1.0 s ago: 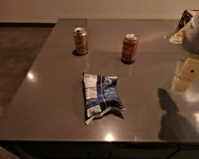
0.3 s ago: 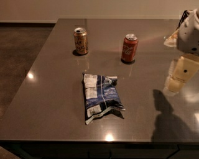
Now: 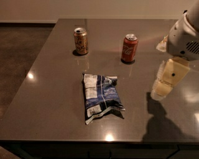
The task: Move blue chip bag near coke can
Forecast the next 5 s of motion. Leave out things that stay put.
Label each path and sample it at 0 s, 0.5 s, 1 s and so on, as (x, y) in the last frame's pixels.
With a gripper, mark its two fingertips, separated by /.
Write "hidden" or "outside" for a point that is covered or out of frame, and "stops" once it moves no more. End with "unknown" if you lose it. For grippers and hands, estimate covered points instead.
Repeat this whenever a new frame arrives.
blue chip bag: (101, 96) (101, 96) (101, 96) (101, 96) (101, 96) (102, 96) (106, 92) (115, 85) (129, 73) (134, 69) (133, 70)
robot gripper with tan fingers: (156, 98)/(157, 48) (130, 108)/(141, 62) (115, 114)/(130, 70) (105, 118)/(120, 75) (95, 122)/(110, 80) (96, 116)/(104, 91) (102, 106)/(106, 94) (112, 95)/(115, 88) (126, 82)/(129, 76) (131, 78)/(134, 72) (133, 80)/(137, 68)

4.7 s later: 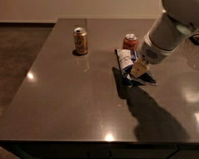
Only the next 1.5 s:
blue chip bag: (135, 68) (132, 71) (130, 74) (128, 76)
robot gripper with tan fingers: (133, 77)/(135, 71) (133, 81)/(137, 67) (132, 86)/(139, 64) (132, 89)/(140, 61)

